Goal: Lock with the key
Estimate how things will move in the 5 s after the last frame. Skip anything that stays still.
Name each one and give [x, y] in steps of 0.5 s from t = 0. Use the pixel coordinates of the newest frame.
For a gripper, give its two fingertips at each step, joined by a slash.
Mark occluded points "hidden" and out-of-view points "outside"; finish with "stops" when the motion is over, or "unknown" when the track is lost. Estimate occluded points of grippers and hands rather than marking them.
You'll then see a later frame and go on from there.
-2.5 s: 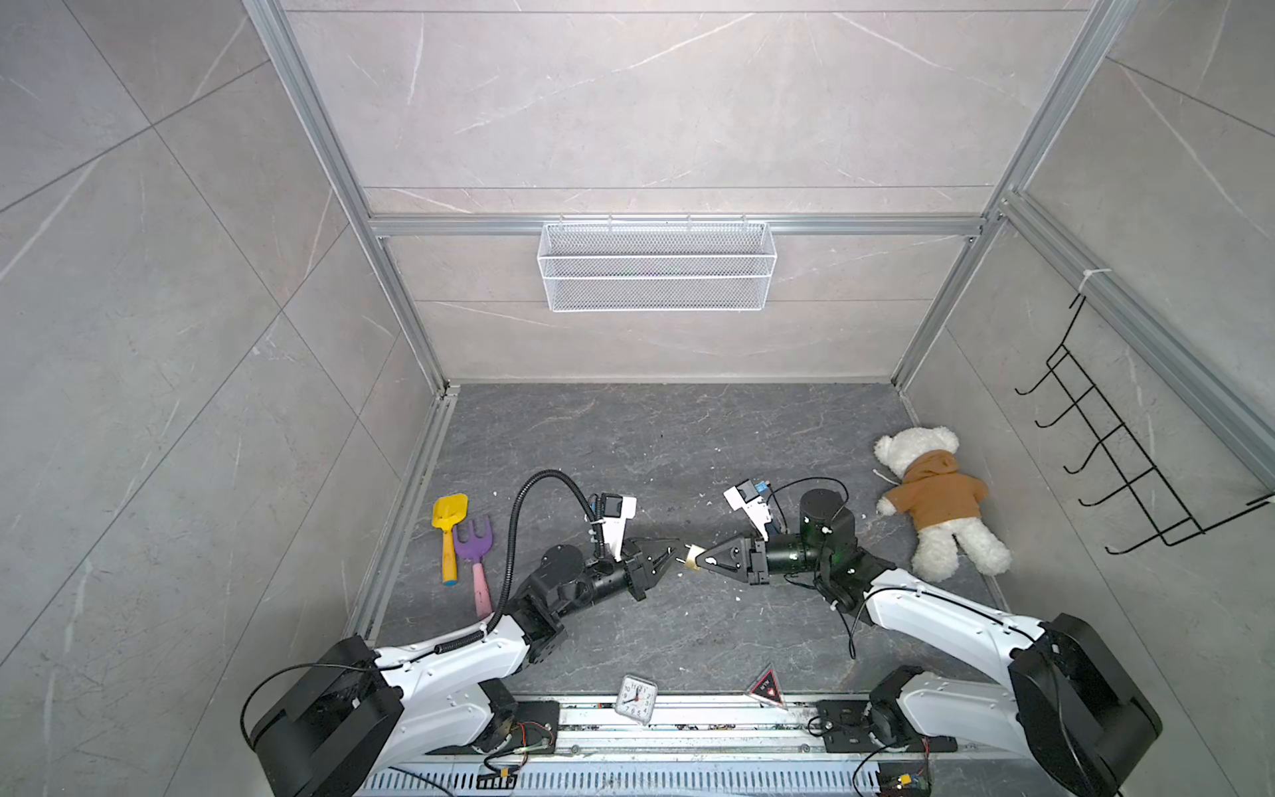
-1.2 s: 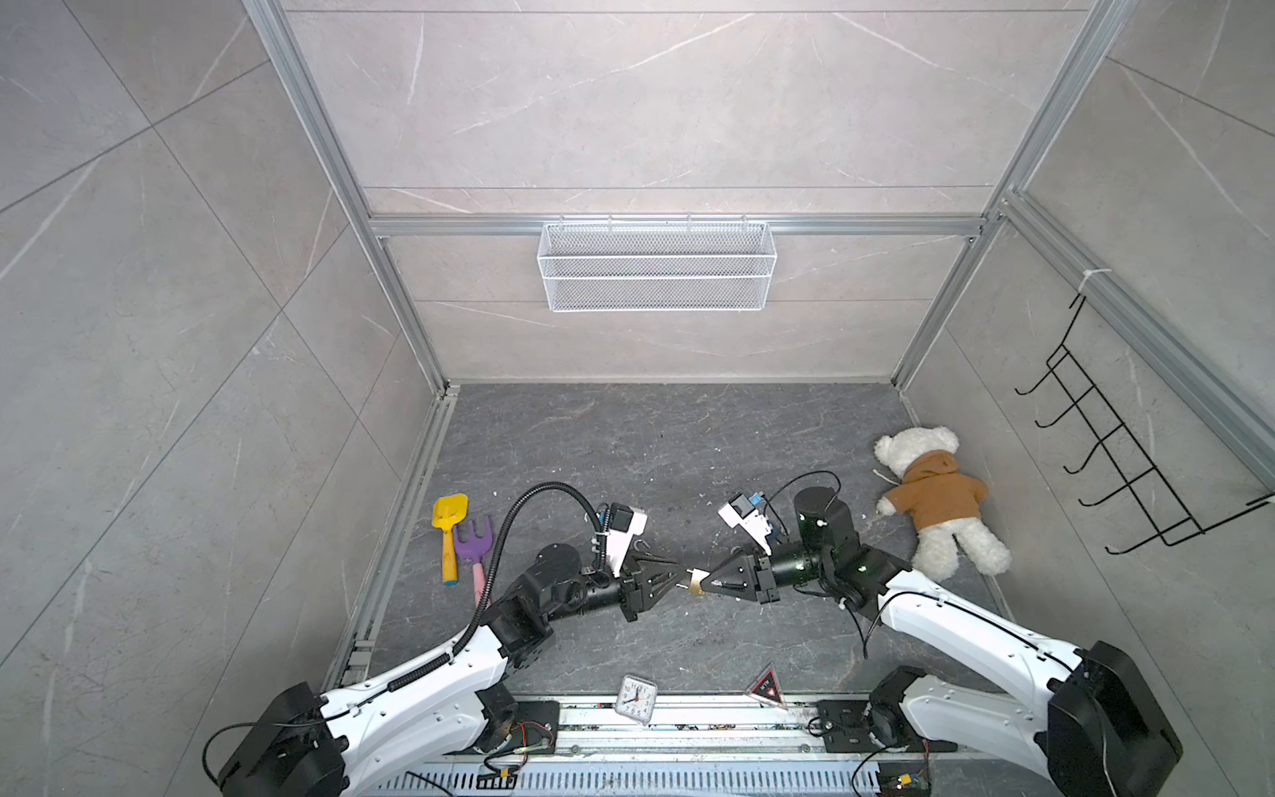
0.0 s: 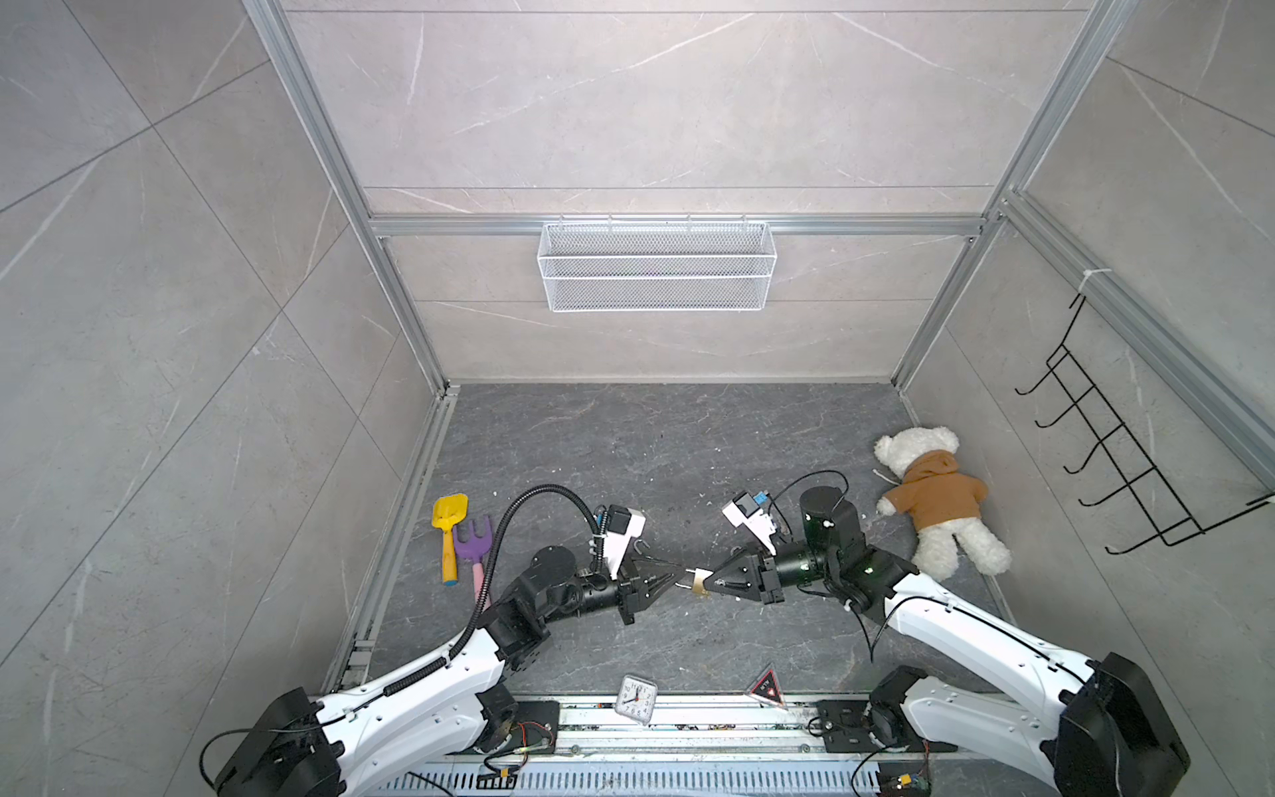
brass padlock: [699, 580] [696, 573] [689, 567] [685, 565] [681, 562] [680, 552] stops
small silver key: [713, 582] [710, 575] [703, 569] [699, 567] [695, 564] [694, 554] [697, 542] stops
right gripper: [707, 578]/[707, 588] [704, 571]/[704, 581] [697, 565]/[697, 575] [693, 563]/[693, 573] [689, 560]/[689, 570] [686, 548]/[686, 558] [689, 536]/[689, 546] stops

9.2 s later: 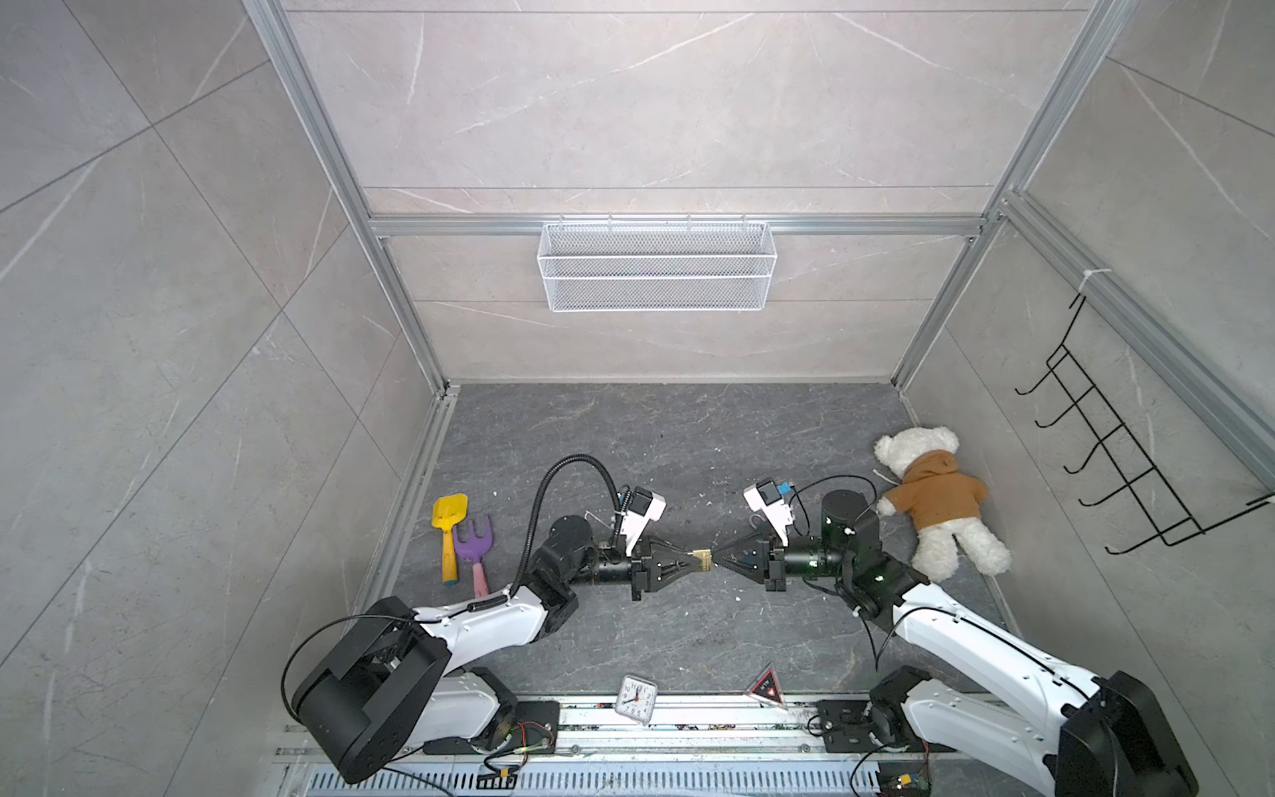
brass padlock: [699, 560] [700, 553] [701, 546] [699, 542] [695, 546] [694, 551] [696, 552] [697, 551] [696, 547] [690, 542] [682, 537]
small silver key: [717, 558] [717, 552] [717, 545] [715, 542] [712, 544] [712, 548] [713, 550] [715, 549] [714, 545] [715, 537] [719, 527]
right gripper: [715, 552]/[715, 562] [716, 546]/[716, 556] [717, 539]/[717, 551] [714, 537]/[714, 548] [708, 539]/[708, 549] [708, 543]/[708, 552] [710, 546]/[710, 554] [713, 545]/[713, 554] [712, 541]/[712, 551] [716, 533]/[716, 543] [722, 523]/[724, 531]

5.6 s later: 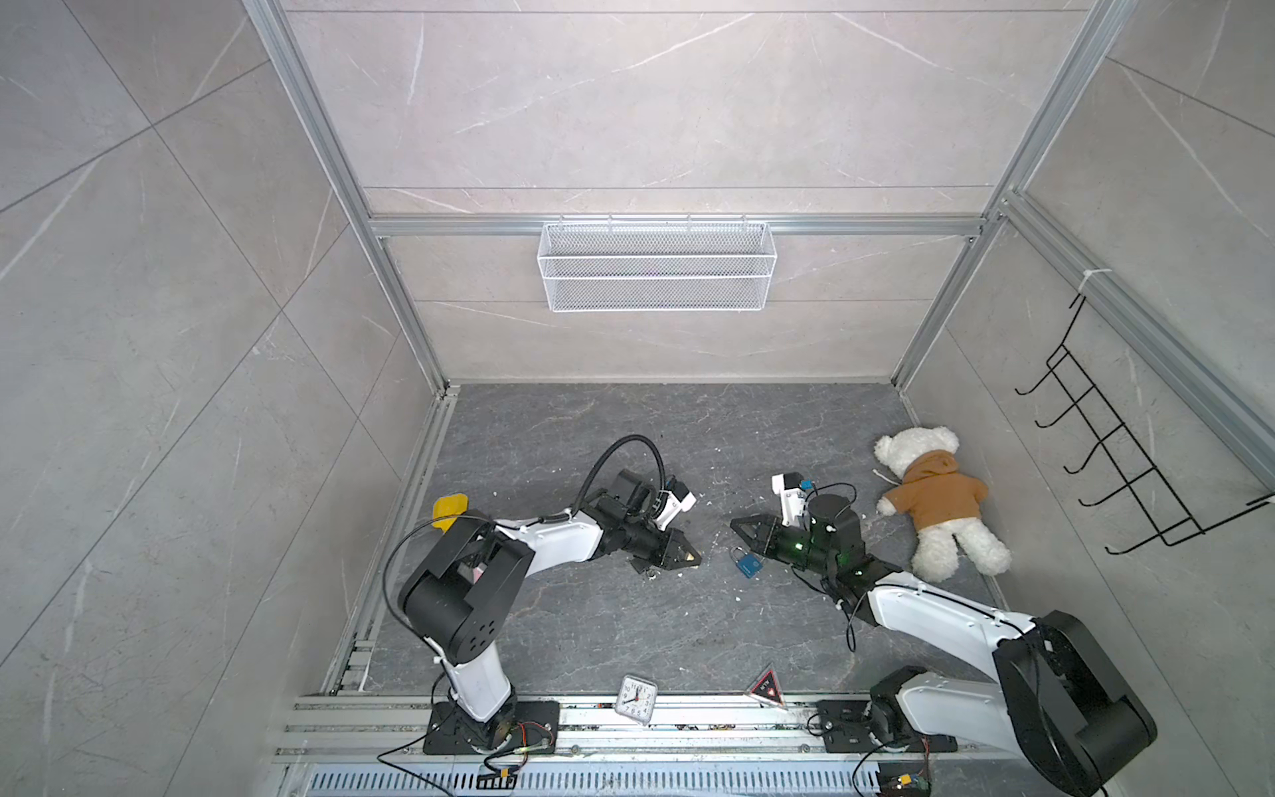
left gripper: [699, 556]/[697, 564] [717, 568]/[711, 576] [717, 557]/[708, 569] [717, 546]/[704, 561] [700, 520]/[691, 542] [687, 519]/[670, 546] [673, 528]/[656, 558] [663, 530]/[647, 563] [646, 539]/[634, 571] [623, 543]/[613, 576] [600, 546]/[592, 580]
right gripper: [731, 520]/[731, 528] [737, 526]/[735, 534] [730, 531]/[728, 539] [723, 537]/[721, 545] [713, 536]/[711, 544] [711, 541]/[709, 550] [710, 532]/[709, 546] [698, 524]/[706, 546] [661, 531]/[674, 555] [642, 545]/[658, 572] [624, 560]/[641, 588]

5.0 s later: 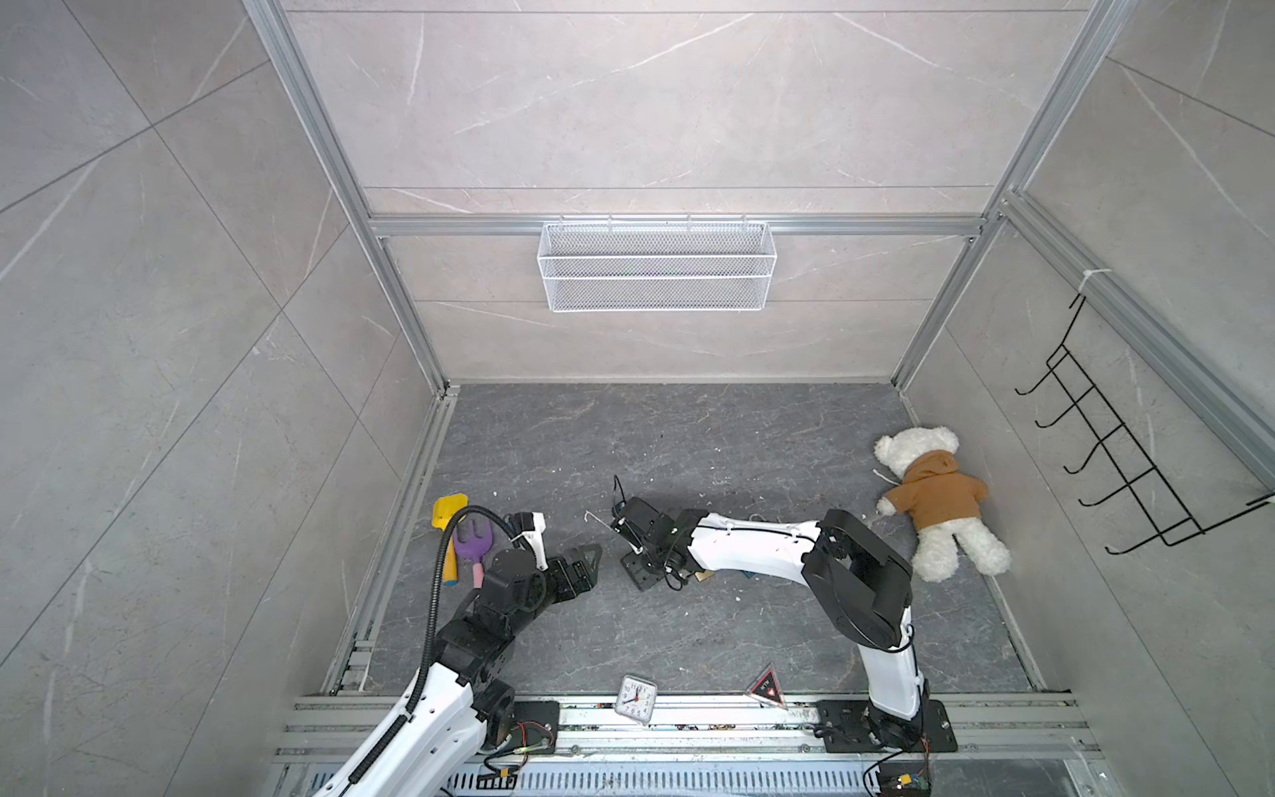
black padlock: [641, 564] [641, 564] [641, 564] hidden hidden hidden hidden hidden [643, 556] [627, 548] [620, 544]
left gripper: [600, 546]/[592, 580] [601, 548]/[593, 580] [607, 547]/[598, 578] [617, 545]/[608, 573] [629, 542]/[620, 569] [638, 537]/[630, 560] [643, 536]/[635, 557] [647, 536]/[640, 555] [645, 530]/[640, 550] [621, 521]/[620, 541] [609, 516]/[611, 535]
right gripper: [624, 560]/[641, 588] [622, 558]/[640, 587] [630, 563]/[648, 591] [645, 565]/[664, 595] [647, 565]/[669, 597] [643, 567]/[669, 599] [640, 568]/[668, 599] [637, 568]/[666, 598] [645, 570]/[675, 602] [652, 559]/[682, 594] [649, 552]/[680, 589]

